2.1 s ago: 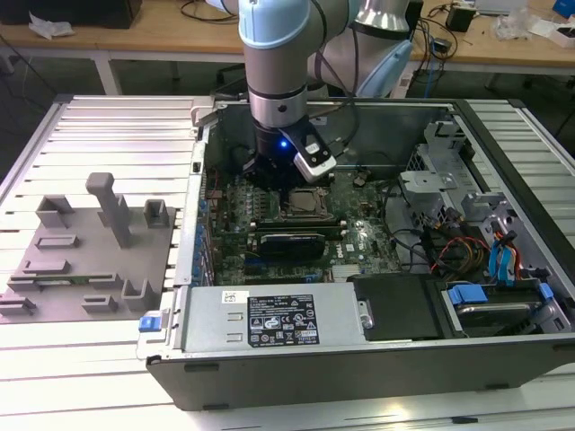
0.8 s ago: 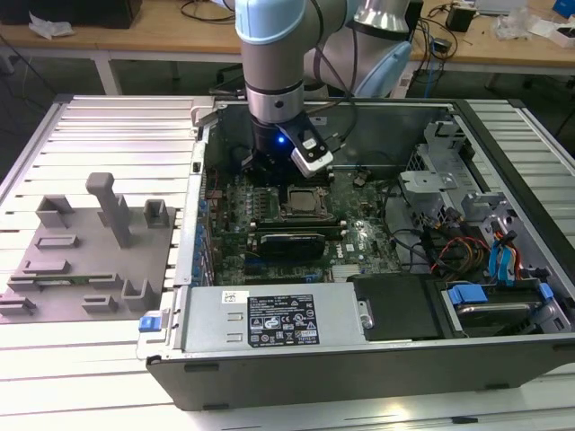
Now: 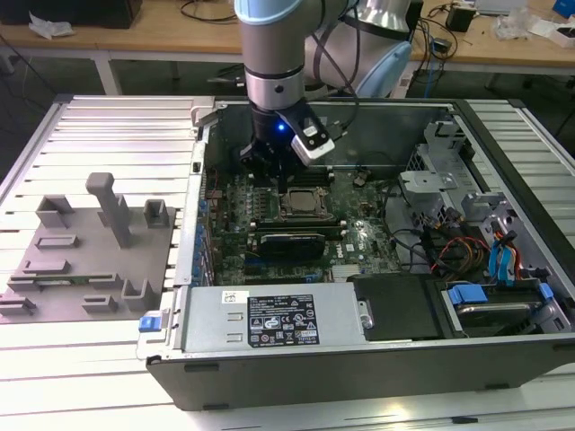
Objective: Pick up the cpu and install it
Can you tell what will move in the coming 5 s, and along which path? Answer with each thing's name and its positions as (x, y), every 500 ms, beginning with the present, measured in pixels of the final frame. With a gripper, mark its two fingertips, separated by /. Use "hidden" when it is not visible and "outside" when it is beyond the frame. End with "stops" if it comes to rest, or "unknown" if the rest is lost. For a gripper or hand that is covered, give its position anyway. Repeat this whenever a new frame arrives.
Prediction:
gripper: (283, 191)/(282, 191) (283, 182)/(283, 182) (286, 177)/(286, 177) (298, 177)/(298, 177) (302, 178)/(301, 178) (303, 182)/(302, 183) stops

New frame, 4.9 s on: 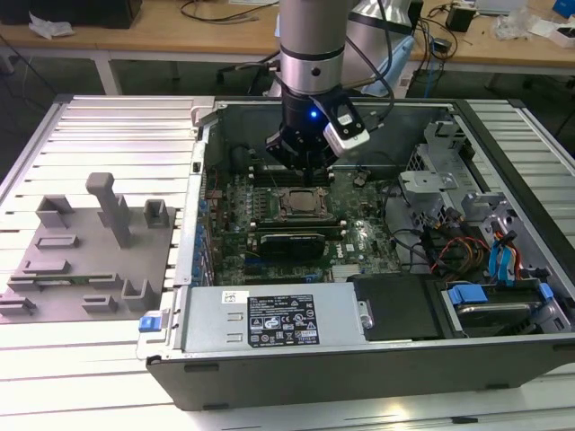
gripper: (307, 185)/(306, 185) (302, 185)/(302, 185) (294, 185)/(293, 185) (287, 185)/(287, 185) (280, 186)/(280, 186) (280, 186)/(279, 186) (277, 186)/(276, 186) (277, 184)/(277, 184) (277, 174)/(277, 174) (277, 171)/(277, 171) (267, 170)/(266, 170)

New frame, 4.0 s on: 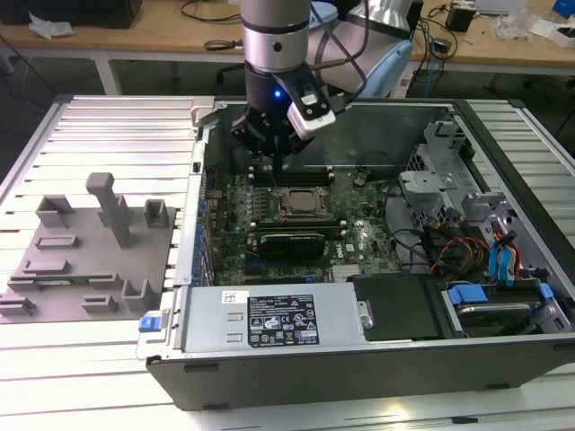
gripper: (277, 174)/(277, 174) (277, 171)/(277, 171) (267, 170)/(266, 170) (262, 170)/(262, 170) (262, 163)/(262, 164) (261, 165)/(260, 165) (260, 167)/(260, 167) (258, 168)/(258, 168) (258, 165)/(257, 165) stops

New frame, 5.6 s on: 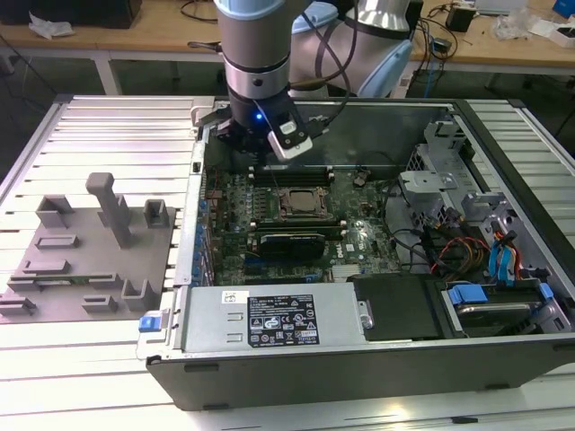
metal CPU socket locking lever: (273, 177) (279, 178) (284, 179) (290, 179) (295, 180) stops
gripper: (263, 164)/(262, 164) (278, 164)/(277, 164) (280, 164)/(280, 164) (281, 166)/(281, 166) (283, 169)/(282, 169) (290, 174)/(290, 174) (295, 179)/(295, 179) (295, 178)/(295, 178) (297, 179)/(296, 179) (298, 181)/(298, 181) (300, 182)/(300, 182)

